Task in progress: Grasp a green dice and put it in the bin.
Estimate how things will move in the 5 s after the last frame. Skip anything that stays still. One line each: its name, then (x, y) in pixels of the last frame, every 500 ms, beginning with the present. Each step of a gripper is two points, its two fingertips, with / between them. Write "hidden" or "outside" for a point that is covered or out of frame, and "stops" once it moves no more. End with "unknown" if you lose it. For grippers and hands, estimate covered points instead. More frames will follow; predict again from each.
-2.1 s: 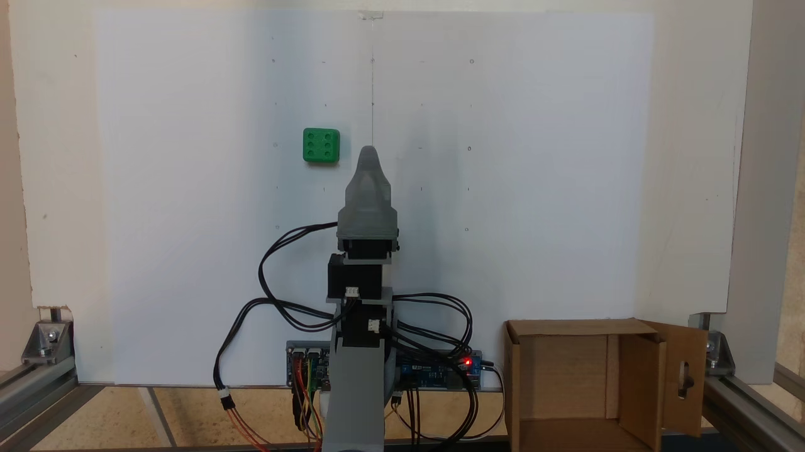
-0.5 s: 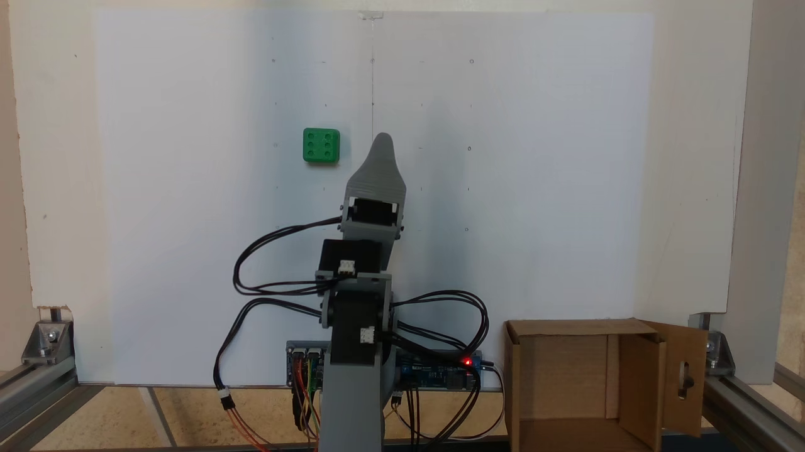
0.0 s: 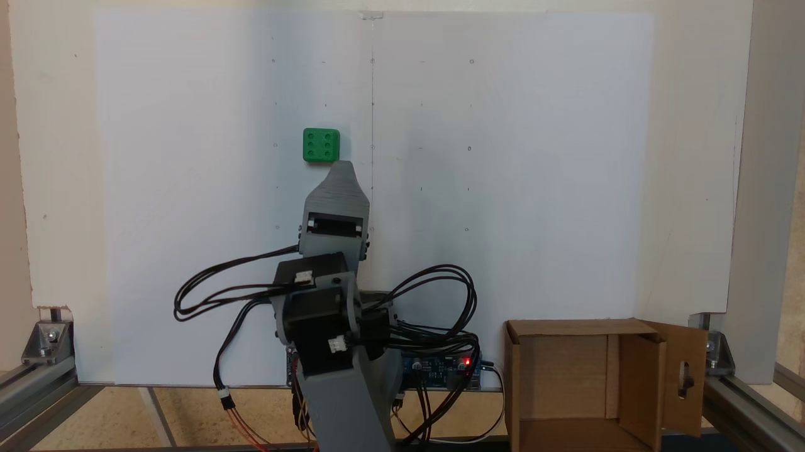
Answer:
gripper: (343, 160)/(333, 212) (343, 144)/(331, 199) (344, 132)/(332, 188) (306, 132)/(305, 190) (315, 125)/(311, 182) (309, 121)/(307, 176) (313, 127)/(311, 180) (317, 119)/(314, 171) (325, 116)/(321, 166) (329, 120)/(324, 168) (334, 118)/(325, 166)

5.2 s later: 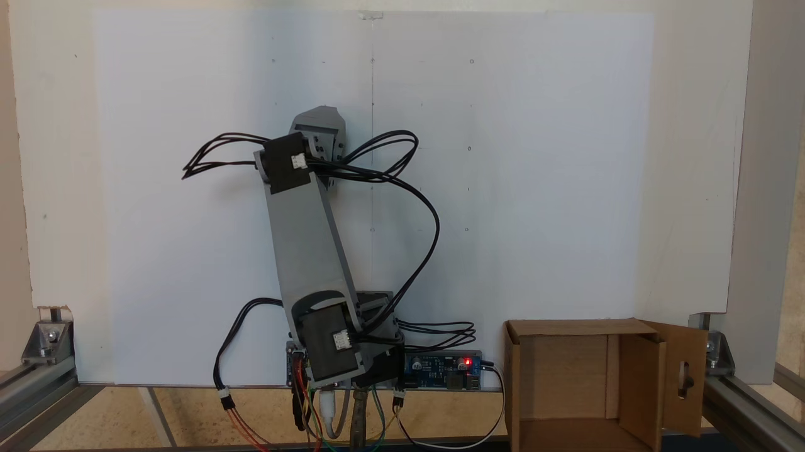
green dice: hidden hidden hidden hidden hidden hidden hidden (528, 218) (568, 347) (581, 387) (591, 397)
gripper: (332, 117)/(324, 164) (331, 117)/(324, 163) (332, 116)/(325, 163) (331, 116)/(326, 163) (334, 122)/(329, 163) (336, 139)/(333, 162) (334, 110)/(328, 138) (483, 159)/(464, 181) (611, 359)/(581, 365) (599, 389)/(573, 390) (630, 396)/(585, 396)

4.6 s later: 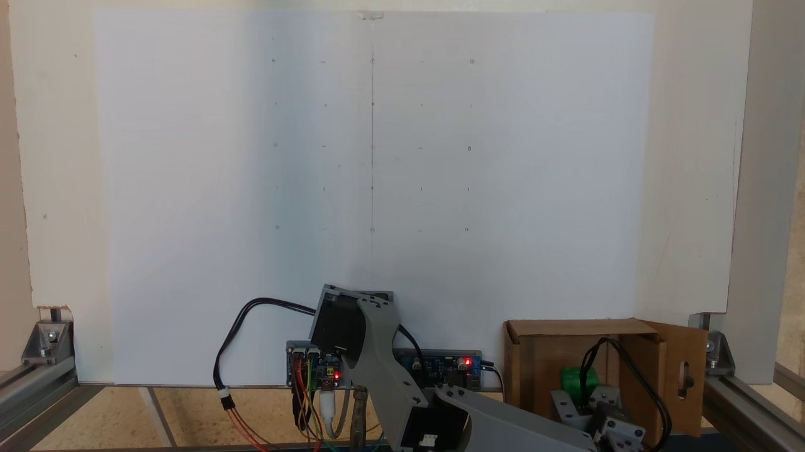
green dice: (581, 387) (594, 399) stops
gripper: (604, 391)/(578, 392) (640, 383)/(593, 385) (651, 161)/(590, 186) (371, 80)/(369, 125) (376, 128)/(374, 161) (371, 131)/(371, 140) (374, 154)/(374, 148) (380, 157)/(380, 154) (381, 152)/(380, 153) (383, 138)/(381, 147) (381, 138)/(380, 147)

